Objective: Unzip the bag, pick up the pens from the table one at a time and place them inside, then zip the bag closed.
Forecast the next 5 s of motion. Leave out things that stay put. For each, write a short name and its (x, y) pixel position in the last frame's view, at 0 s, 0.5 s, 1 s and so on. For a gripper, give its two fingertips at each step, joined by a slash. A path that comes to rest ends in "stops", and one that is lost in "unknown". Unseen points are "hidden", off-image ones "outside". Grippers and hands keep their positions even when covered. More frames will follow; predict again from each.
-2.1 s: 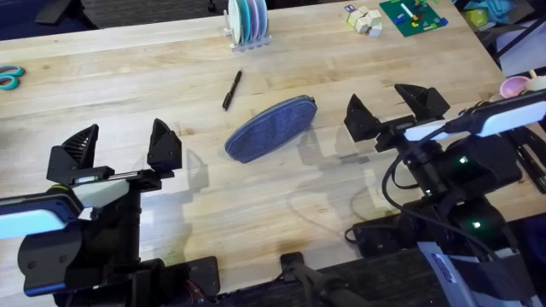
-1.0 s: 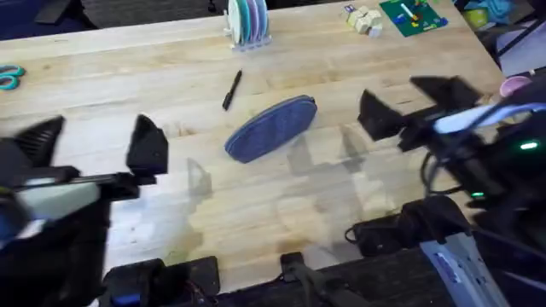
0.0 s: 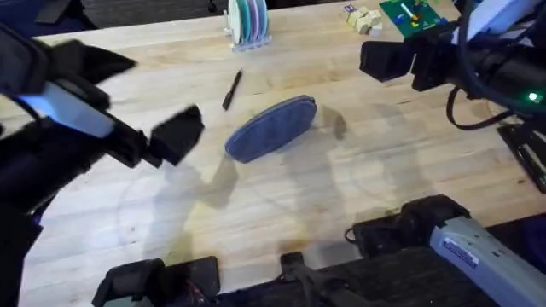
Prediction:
robot's left gripper: (137, 62)/(193, 100) (203, 103)/(232, 145) (230, 116)/(246, 154) (237, 117)/(251, 152) (244, 131)/(245, 135) stops
robot's right gripper: (367, 42)/(415, 30) (367, 42)/(415, 30) (367, 42)/(415, 30) (367, 42)/(415, 31) (367, 42)/(415, 30) (353, 51)/(395, 40) (335, 69)/(365, 66) (321, 84)/(338, 89) (312, 89)/(321, 97) (300, 99)/(309, 105) (304, 88)/(307, 99)

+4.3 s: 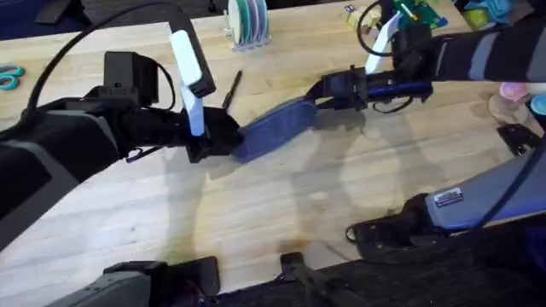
robot's right gripper: (306, 95)/(316, 104) (302, 93)/(309, 101) (305, 80)/(306, 92) (308, 62)/(306, 70) (319, 76)/(339, 70) (322, 105)/(348, 87) (310, 104)/(335, 91) (302, 105)/(326, 93) (301, 105)/(319, 96) (310, 100)/(310, 100) (313, 93)/(313, 93)

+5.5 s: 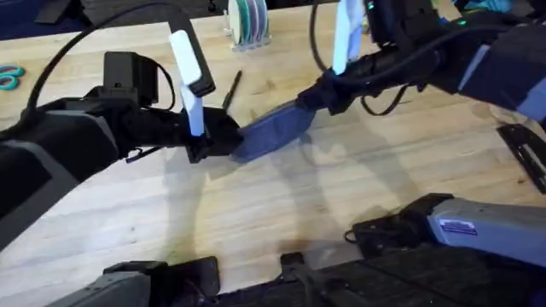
robot's left gripper: (245, 133)/(245, 133) (245, 133)/(245, 133) (245, 133)/(245, 133) (237, 118)/(251, 153) (214, 97)/(235, 137) (212, 96)/(233, 136) (212, 96)/(233, 136) (212, 96)/(233, 136) (212, 96)/(233, 136) (209, 96)/(231, 136) (203, 83)/(229, 122)
robot's right gripper: (296, 101)/(296, 101) (249, 117)/(249, 117) (225, 141)/(238, 122) (259, 100)/(282, 58) (287, 99)/(284, 42) (292, 94)/(282, 41) (288, 73)/(288, 73) (279, 109)/(279, 109) (275, 122)/(275, 122) (281, 141)/(266, 106) (282, 140)/(268, 104)

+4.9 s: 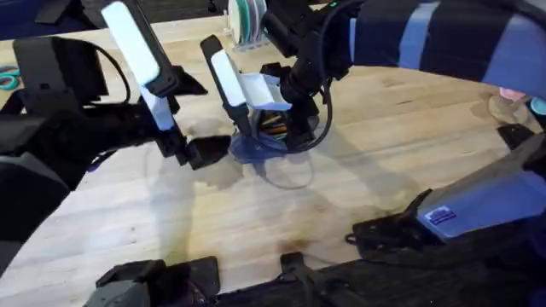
black pen: hidden hidden (232, 90) (232, 90) (232, 90) (233, 90) (232, 85) (240, 58) (266, 41) (272, 82) (276, 107)
robot's left gripper: (208, 91)/(231, 132) (195, 65)/(229, 94) (205, 46)/(238, 65) (216, 77)/(246, 86) (225, 81)/(254, 92) (236, 87)/(239, 88) (236, 87)/(236, 87) (231, 43)/(231, 43) (261, 39)/(261, 39) (280, 83)/(280, 83) (281, 109)/(281, 109)
robot's right gripper: (282, 141)/(267, 105) (278, 122)/(274, 75) (280, 109)/(285, 54) (280, 108)/(285, 54) (280, 108)/(285, 54) (280, 108)/(285, 54) (280, 108)/(284, 53) (292, 97)/(300, 31) (314, 93)/(330, 12) (324, 102)/(340, 21) (324, 103)/(340, 22)

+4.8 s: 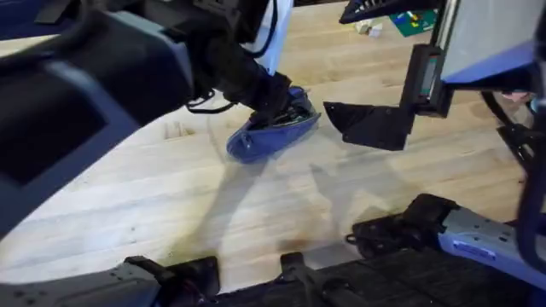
robot's left gripper: (281, 101)/(281, 101) (282, 114)/(282, 114) (273, 119)/(273, 119) (258, 117)/(281, 125) (249, 111)/(288, 122) (182, 99)/(229, 109) (161, 85)/(209, 103) (167, 89)/(205, 123) (158, 102)/(184, 142) (167, 114)/(183, 160) (168, 113)/(182, 159)
robot's right gripper: (324, 103)/(340, 22) (324, 104)/(340, 23) (325, 105)/(340, 25) (325, 105)/(340, 25) (325, 105)/(340, 25) (325, 105)/(340, 25) (308, 124)/(312, 47) (286, 131)/(293, 69) (283, 125)/(299, 71) (283, 107)/(316, 68) (264, 127)/(295, 93)

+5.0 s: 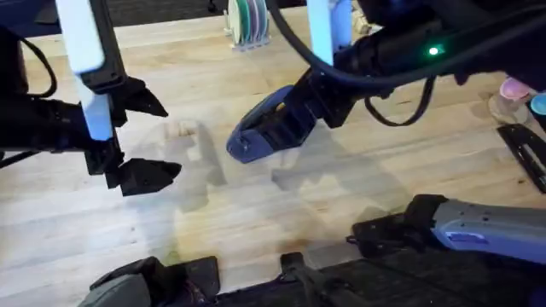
robot's left gripper: (168, 113)/(182, 159) (171, 115)/(184, 159) (177, 123)/(188, 163) (177, 122)/(188, 162) (175, 116)/(187, 156) (175, 117)/(187, 157) (175, 117)/(187, 157) (175, 117)/(187, 157) (175, 117)/(187, 157) (180, 112)/(192, 152) (190, 105)/(202, 147)
robot's right gripper: (264, 127)/(295, 93) (260, 134)/(292, 104) (244, 149)/(277, 120) (228, 151)/(267, 127) (218, 151)/(258, 137) (219, 137)/(251, 129) (236, 130)/(241, 128) (237, 128)/(242, 126) (239, 124)/(239, 123) (237, 123)/(237, 123) (233, 116)/(233, 116)

